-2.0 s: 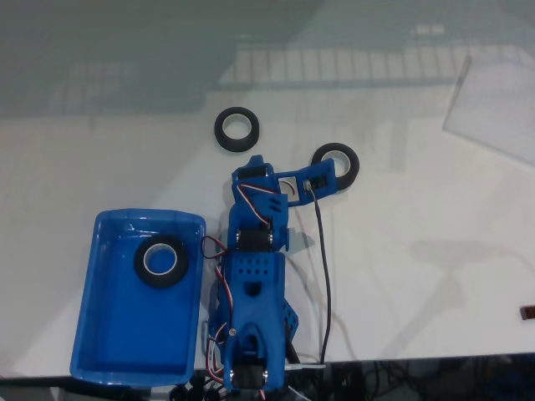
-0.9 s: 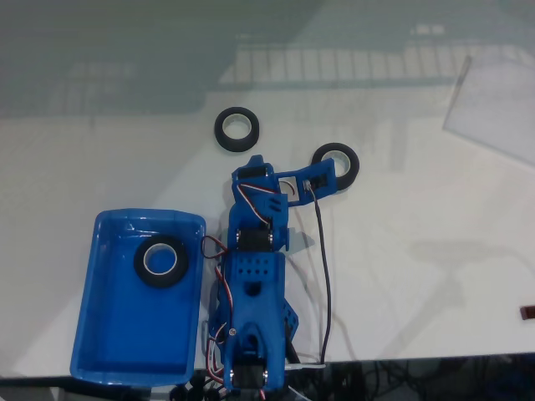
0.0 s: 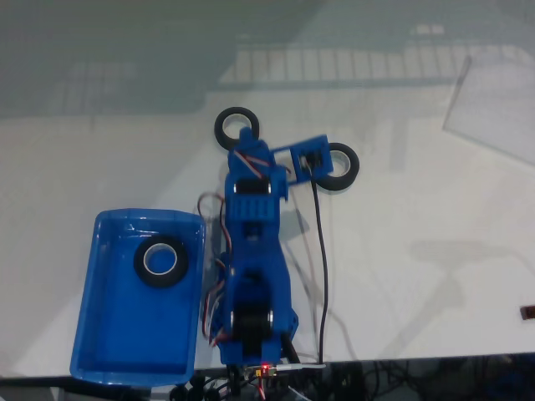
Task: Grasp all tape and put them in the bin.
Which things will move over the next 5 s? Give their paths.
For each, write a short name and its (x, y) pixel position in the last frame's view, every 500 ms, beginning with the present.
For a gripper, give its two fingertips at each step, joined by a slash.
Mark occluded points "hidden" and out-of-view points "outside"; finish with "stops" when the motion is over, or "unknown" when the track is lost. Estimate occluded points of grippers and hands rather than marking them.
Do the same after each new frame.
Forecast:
black tape roll: (237, 129) (237, 129) (237, 129) hidden hidden hidden (116, 249) (110, 257) stops
gripper: (255, 165)/(251, 136) (249, 149)/(244, 123) (247, 154)/(242, 134) (246, 153)/(245, 149) (210, 141)/(208, 137) (135, 223)/(131, 221) (140, 255)/(136, 254) (137, 253)/(114, 243) (132, 223)/(104, 196) (262, 139)/(281, 112) (295, 163)/(322, 143)

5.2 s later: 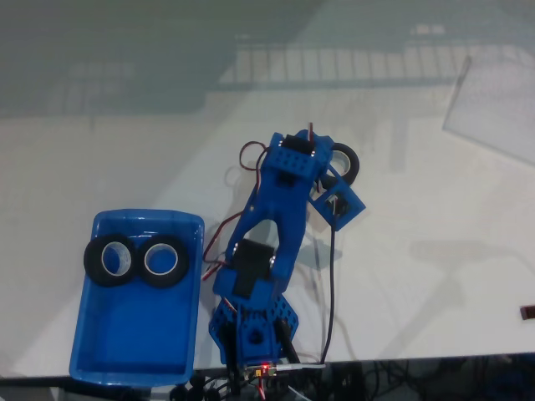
black tape roll: (335, 166) (335, 166) (335, 166) (327, 161) (279, 129) (201, 122) (121, 207) (120, 230) (126, 251) stops
gripper: (299, 167)/(325, 149) (302, 174)/(326, 160) (307, 177)/(327, 166) (309, 175)/(313, 172) (287, 139)/(290, 135) (186, 131)/(186, 126) (150, 227)/(145, 224) (146, 235)/(140, 233) (132, 225)/(107, 212) (171, 147)/(160, 127) (276, 143)/(276, 142)

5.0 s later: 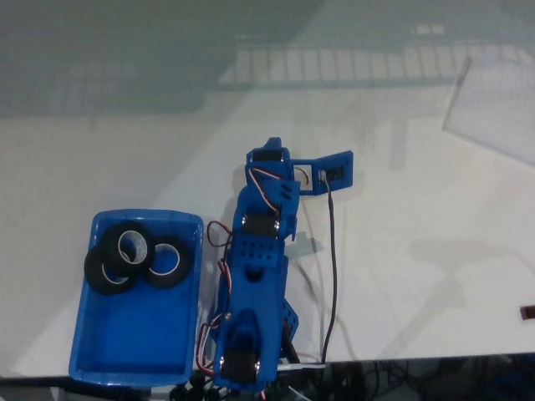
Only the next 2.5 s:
gripper: (276, 143)/(276, 142) (269, 161)/(269, 161) (268, 168)/(268, 167) stops

